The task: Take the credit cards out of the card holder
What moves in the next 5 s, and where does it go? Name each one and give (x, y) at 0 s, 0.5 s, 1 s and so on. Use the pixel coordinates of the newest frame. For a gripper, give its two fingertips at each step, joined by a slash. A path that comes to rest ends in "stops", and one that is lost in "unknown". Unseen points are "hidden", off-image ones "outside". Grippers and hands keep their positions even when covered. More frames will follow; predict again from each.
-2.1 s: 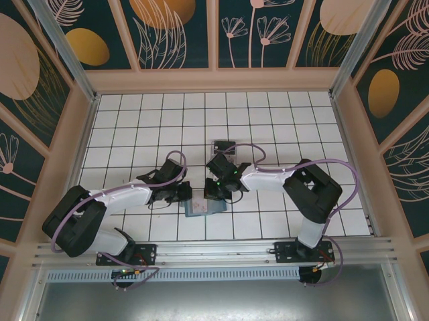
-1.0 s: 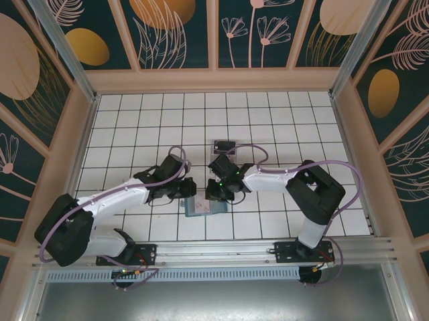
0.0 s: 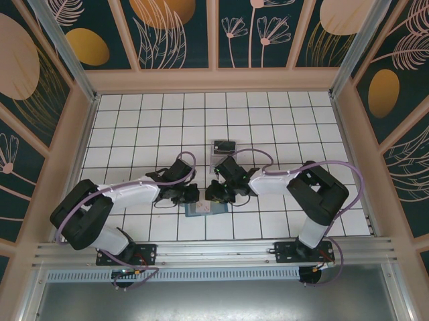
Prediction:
pale pink credit card: (203, 201) (203, 201) (206, 200) (211, 199) (217, 192) (221, 159) (223, 154) (224, 158) stops
robot's left gripper: (195, 198)/(197, 198) (196, 198)/(198, 198) (196, 197)/(198, 197) (194, 197)/(197, 197) (191, 196)/(193, 196) (189, 189)/(192, 189) stops
robot's right gripper: (207, 199)/(211, 200) (207, 200)/(209, 200) (209, 198)/(209, 198) (215, 196)/(215, 196) (220, 192)/(220, 192) (226, 160)/(226, 160) (228, 153)/(228, 153) (227, 156)/(227, 156) (225, 157)/(225, 157) (225, 162)/(225, 162) (226, 160)/(226, 157)

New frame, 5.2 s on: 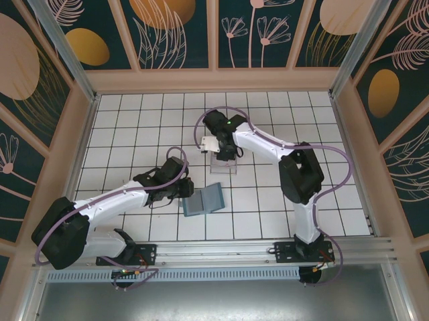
robot's left gripper: (189, 188)/(191, 188) (184, 186)/(187, 185) (171, 184)/(175, 183) (163, 186)/(168, 184) (162, 185)/(167, 183) (163, 185)/(168, 183) (166, 186)/(170, 184) (171, 183)/(175, 182) (183, 191)/(186, 190) (191, 194)/(194, 193) (196, 192)/(199, 191)
robot's right gripper: (226, 155)/(226, 152) (219, 155)/(220, 153) (202, 179)/(204, 178) (192, 199)/(199, 196) (190, 203)/(199, 200) (192, 204)/(199, 201) (194, 203)/(194, 203) (192, 200)/(193, 200) (199, 200)/(199, 200) (197, 198)/(200, 199) (209, 182)/(214, 183)

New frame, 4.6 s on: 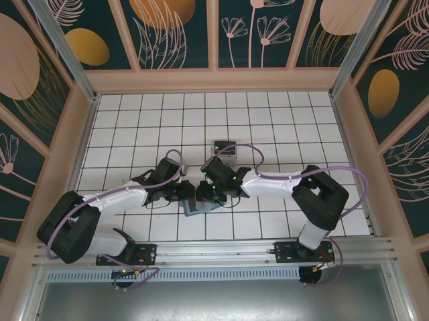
robot's left gripper: (192, 194)/(195, 193) (197, 192)/(200, 192) (209, 195)/(211, 195) (207, 191)/(210, 191) (190, 194)/(194, 194) (184, 203)/(188, 203) (184, 204)/(188, 203) stops
robot's right gripper: (198, 198)/(202, 198) (211, 180)/(216, 180) (217, 177)/(222, 178) (214, 178)/(219, 179) (202, 187)/(208, 187) (198, 193)/(202, 193) (199, 193)/(203, 194) (199, 194)/(204, 195) (198, 197)/(202, 197) stops

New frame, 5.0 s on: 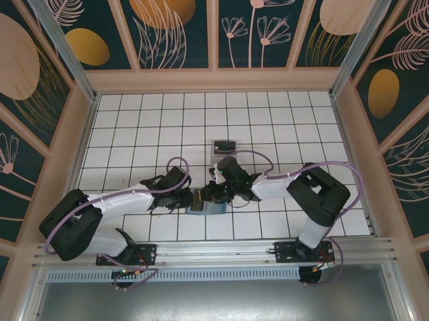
black credit card: (197, 200) (198, 200) (200, 200) (208, 197) (221, 177) (235, 164) (241, 159) (237, 151) (233, 142) (231, 143) (229, 144)
robot's left gripper: (187, 202)/(191, 201) (187, 202)/(191, 201) (187, 202)/(191, 201) (187, 201)/(191, 201) (185, 193)/(189, 193) (185, 190)/(190, 190) stops
robot's right gripper: (200, 198)/(203, 199) (202, 198)/(203, 199) (206, 199)/(206, 199) (212, 198)/(212, 198) (221, 178)/(221, 178) (241, 161)/(241, 161) (237, 151)/(237, 151) (231, 143)/(231, 143) (230, 142)/(230, 142) (228, 144)/(228, 144) (229, 143)/(229, 140)

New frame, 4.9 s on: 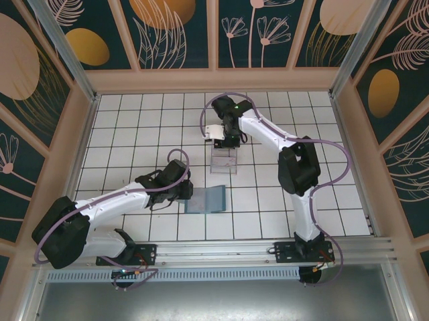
black credit card: (229, 143) (227, 148) (226, 149) (225, 150) (224, 151) (225, 148) (225, 146) (225, 146) hidden hidden (225, 146)
robot's left gripper: (186, 189)/(190, 189) (186, 189)/(190, 189) (185, 189)/(190, 189) (185, 189)/(190, 189) (185, 189)/(189, 189) (185, 189)/(189, 189) (184, 189)/(189, 189) (183, 188)/(187, 188) (177, 187)/(180, 186) (180, 195)/(183, 195) (181, 195)/(184, 195)
robot's right gripper: (228, 144)/(228, 141) (227, 149)/(227, 130) (225, 149)/(226, 128) (223, 149)/(222, 127) (224, 152)/(224, 131) (224, 144)/(224, 122) (225, 136)/(227, 115) (221, 133)/(226, 112) (203, 136)/(216, 126) (196, 164)/(210, 160) (192, 180)/(204, 178)

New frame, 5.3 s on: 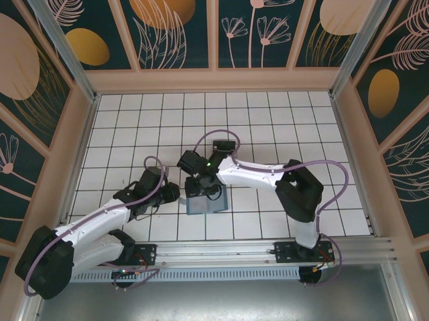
robot's left gripper: (174, 191)/(178, 190) (168, 189)/(172, 188) (168, 189)/(172, 188) (168, 189)/(172, 188) (169, 189)/(172, 188) (169, 189)/(172, 188) (169, 189)/(172, 188) (176, 190)/(178, 189) (181, 185)/(184, 184) (185, 193)/(187, 193) (191, 203)/(194, 202)
robot's right gripper: (192, 193)/(203, 191) (191, 198)/(202, 197) (192, 201)/(202, 200) (198, 200)/(199, 200) (192, 200)/(202, 198) (191, 201)/(202, 199) (193, 201)/(196, 200) (197, 199)/(198, 199) stops

